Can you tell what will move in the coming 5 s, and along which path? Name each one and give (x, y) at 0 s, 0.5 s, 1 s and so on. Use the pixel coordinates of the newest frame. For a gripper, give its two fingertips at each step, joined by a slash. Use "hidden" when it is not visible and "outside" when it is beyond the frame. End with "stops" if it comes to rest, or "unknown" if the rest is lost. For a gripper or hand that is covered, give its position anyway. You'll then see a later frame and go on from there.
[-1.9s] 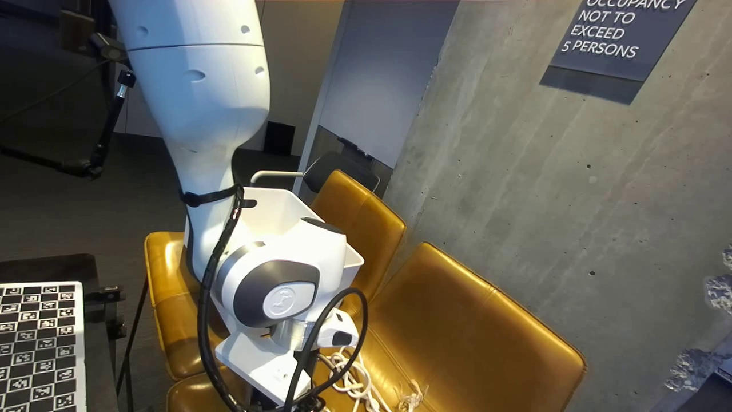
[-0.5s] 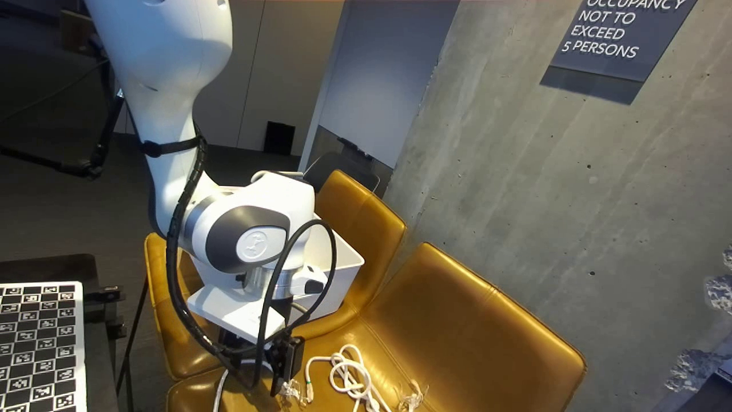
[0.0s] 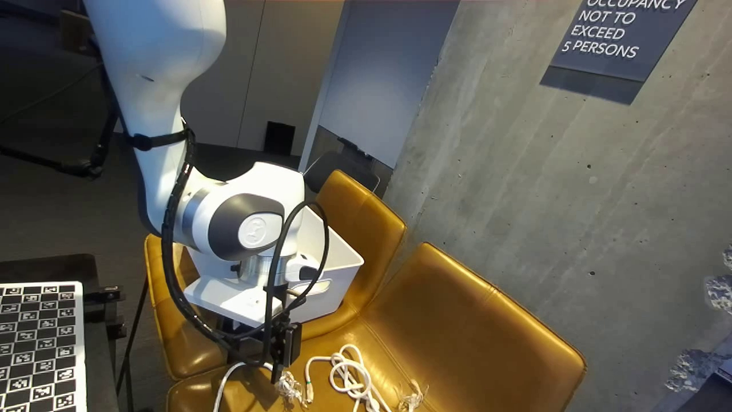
short frayed white rope: (254, 386) (254, 386) (254, 388) (263, 405) hidden hidden hidden hidden hidden hidden hidden
gripper: (276, 379)/(236, 362) (257, 389)/(217, 371) (247, 394)/(223, 384) outside outside outside outside outside outside outside outside

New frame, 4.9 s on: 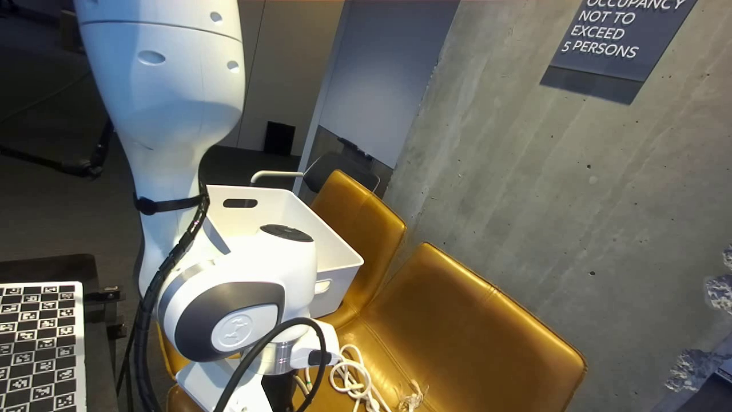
short frayed white rope: hidden (316, 404) (329, 355) (340, 243) (329, 163) (274, 240) (262, 260) stops
gripper: outside outside (326, 346)/(323, 345) (329, 219)/(326, 219) (321, 130)/(319, 129) (315, 158)/(304, 154) (335, 203)/(307, 188) (339, 302)/(305, 274) (343, 345)/(311, 312) (378, 383)/(345, 348) (425, 407)/(390, 371)

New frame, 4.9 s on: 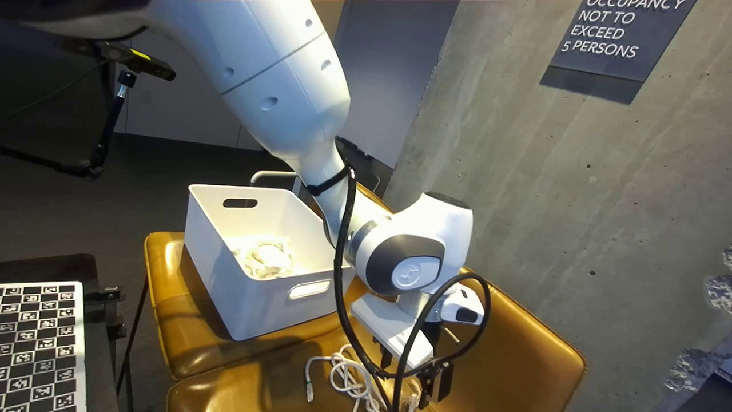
long frayed white rope: (408, 403) (408, 403) hidden hidden hidden (391, 379) (377, 341) (361, 300) (334, 248) (309, 183) (290, 154)
gripper: (422, 404)/(386, 369) outside/(400, 383) outside/(397, 393) outside/(400, 406) outside (426, 369)/(425, 368) (414, 288)/(413, 288) (395, 217)/(394, 217) (361, 140)/(360, 140) (300, 57)/(299, 57) outside

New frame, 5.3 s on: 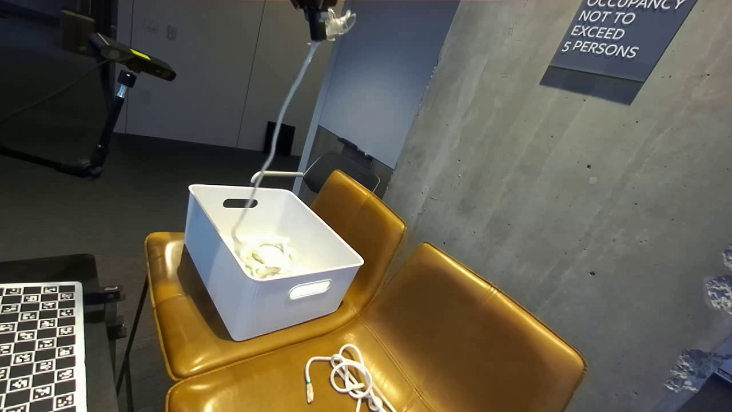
long frayed white rope: (278, 135) (282, 164) (286, 193) (286, 223) (277, 243) (265, 260) stops
gripper: (321, 39)/(320, 39) (326, 115)/(325, 114) (328, 131)/(327, 130) (335, 137)/(327, 132) (351, 196)/(326, 179) (392, 292)/(355, 257) (377, 343)/(347, 303) (363, 377)/(344, 334) (364, 382)/(353, 340) outside/(355, 369) outside/(367, 400)

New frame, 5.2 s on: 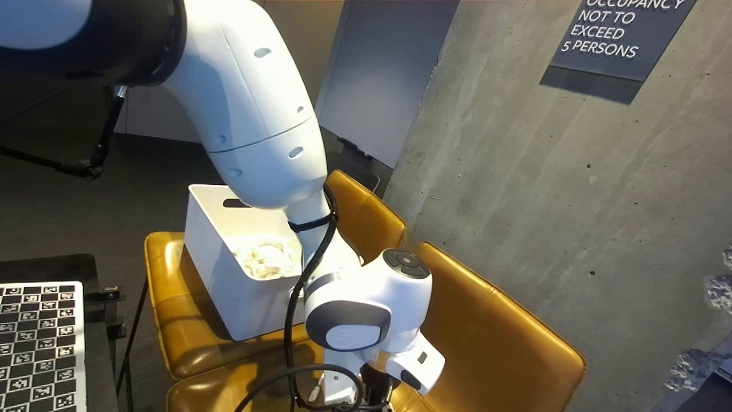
knotted white cable: (352, 383) (362, 372) (374, 320) (342, 220) (277, 132) (256, 134) (280, 170) (279, 193) (265, 207) (266, 255) (265, 257)
gripper: outside/(369, 408) (376, 359)/(375, 356) (386, 249)/(384, 247) (356, 135)/(355, 134) (293, 45)/(292, 45) (273, 55)/(271, 55) (300, 109)/(299, 108) (290, 138)/(289, 137) (272, 152)/(271, 150) (277, 165)/(270, 158) (284, 163)/(269, 147)

